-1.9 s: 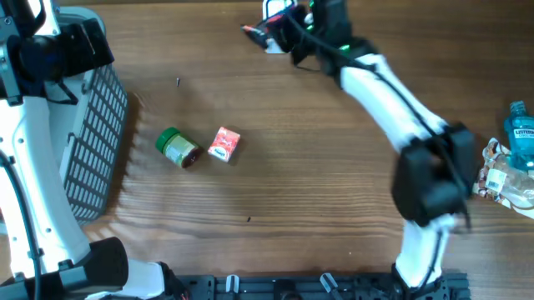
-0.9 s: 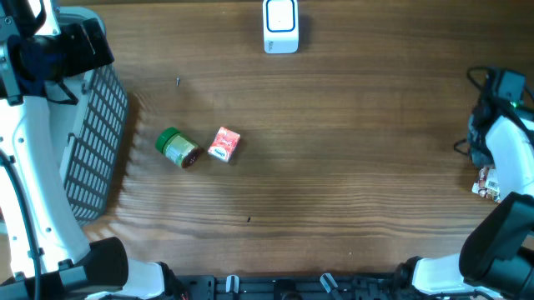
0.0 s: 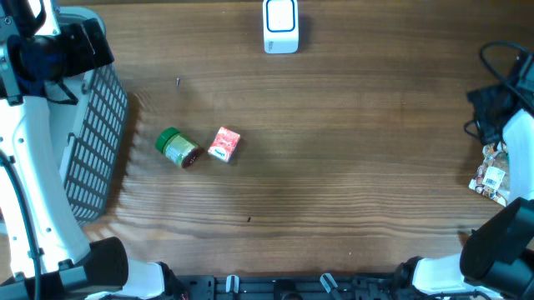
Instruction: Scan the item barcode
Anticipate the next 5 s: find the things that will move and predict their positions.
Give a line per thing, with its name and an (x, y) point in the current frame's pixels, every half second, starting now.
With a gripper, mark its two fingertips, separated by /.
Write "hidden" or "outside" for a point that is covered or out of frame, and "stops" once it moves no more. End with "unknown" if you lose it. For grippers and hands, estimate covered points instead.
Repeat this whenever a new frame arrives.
robot's right gripper: (479, 100)/(488, 128) (363, 68)/(386, 91) (256, 97)/(294, 102) (226, 143)/(250, 114) (213, 164)/(231, 131) (214, 160)/(231, 127) (208, 158)/(221, 122) (211, 166)/(221, 130) (217, 160)/(225, 124) (216, 147)/(229, 113) (217, 154)/(232, 122)

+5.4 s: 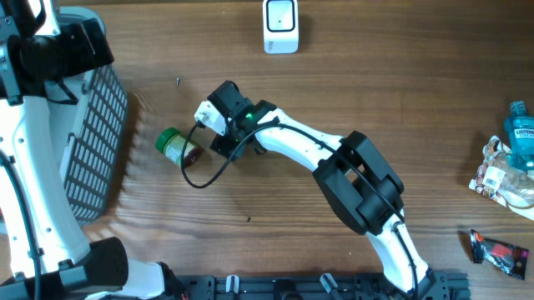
small red tissue pack: hidden hidden hidden (261, 100) (262, 91) (262, 82) (263, 74) (264, 66) (265, 58) (278, 27) hidden
robot's right gripper: (219, 149)/(230, 127) (218, 143)/(242, 132) (230, 112)/(249, 123) (249, 87)/(263, 108) (248, 83)/(261, 103) (250, 78)/(266, 81) (252, 73)/(269, 72) (254, 70)/(272, 69) (256, 57)/(276, 52) (271, 42)/(294, 35) (264, 3)/outside

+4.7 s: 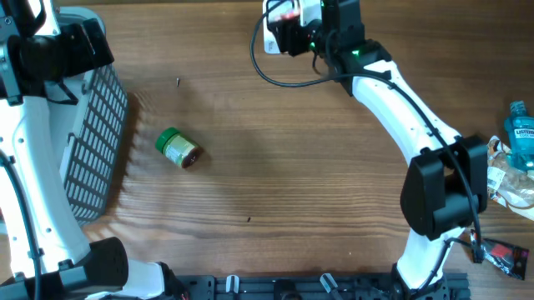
small red tissue pack: (284, 15) hidden (277, 12) (277, 11) (270, 57) (269, 78) hidden hidden hidden hidden (482, 106)
robot's right gripper: (270, 22)/(294, 12) outside (265, 11)/outside (265, 8)/outside (267, 8)/outside (252, 40)/(290, 34) (246, 71)/(280, 76) (254, 74)/(287, 79) (275, 77)/(287, 78) (330, 60)/(341, 61) (487, 97)/(498, 105)

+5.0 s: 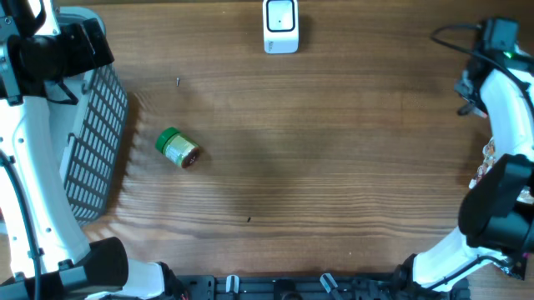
jar with green lid: (178, 148) (178, 148) (178, 148) (178, 148) (178, 148) (178, 148) (178, 147) (184, 146) (206, 145) (261, 143) (259, 143)
robot's left gripper: (51, 58)/(105, 43) (51, 58)/(105, 43) (51, 58)/(105, 42) (136, 47)/(189, 48) (191, 95)/(235, 86) (169, 148)/(196, 117) (160, 153)/(184, 122) (174, 155)/(193, 134) (197, 155)/(213, 140) (248, 150)/(272, 136) (229, 136)/(269, 122)
robot's right gripper: (483, 95)/(494, 102) (489, 109)/(520, 137) (400, 52)/(434, 71) (377, 73)/(411, 90) (376, 80)/(411, 95) (375, 80)/(411, 94) (375, 81)/(411, 95) stops

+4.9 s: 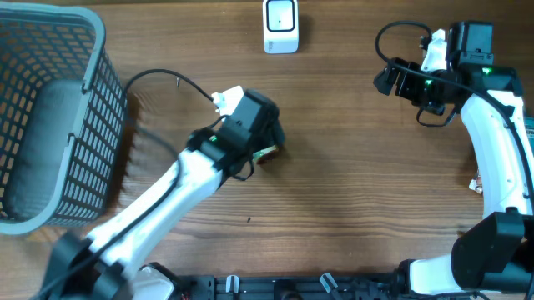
jar with green lid: (259, 143) (259, 143) (259, 143) (259, 143) (259, 143) (259, 144) (256, 147) (239, 162) (229, 174) stops
robot's left gripper: (236, 139)/(274, 124) (141, 136)/(179, 109) (149, 136)/(187, 111) (148, 135)/(188, 113) (141, 135)/(182, 113) (107, 139)/(146, 111) (107, 139)/(146, 112) (108, 141)/(147, 114) (114, 140)/(152, 114) (124, 144)/(162, 118) (123, 146)/(161, 121)
robot's right gripper: (375, 80)/(410, 95) (329, 119)/(358, 147) (266, 110)/(297, 137) (248, 121)/(282, 140) (244, 147)/(277, 130) (236, 152)/(268, 131) (246, 155)/(265, 141) (231, 166)/(248, 161) (241, 150)/(270, 152) (260, 155)/(295, 171) (244, 155)/(272, 180)

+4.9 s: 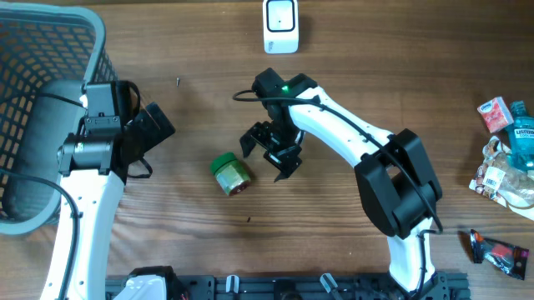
robot's left gripper: (123, 146)/(161, 121) (123, 145)/(161, 120) (123, 145)/(161, 120) (122, 139)/(161, 115) (120, 88)/(168, 67) (10, 119)/(66, 79) (16, 121)/(73, 82) (18, 125)/(75, 86) stops
robot's right gripper: (247, 158)/(275, 180) (214, 148)/(242, 177) (234, 160)/(265, 184) (247, 145)/(284, 155) (260, 141)/(296, 141) (224, 177)/(261, 167) (218, 169)/(259, 165) (213, 176)/(254, 174) (209, 176)/(250, 174) (211, 177)/(252, 176) (216, 178)/(257, 179)

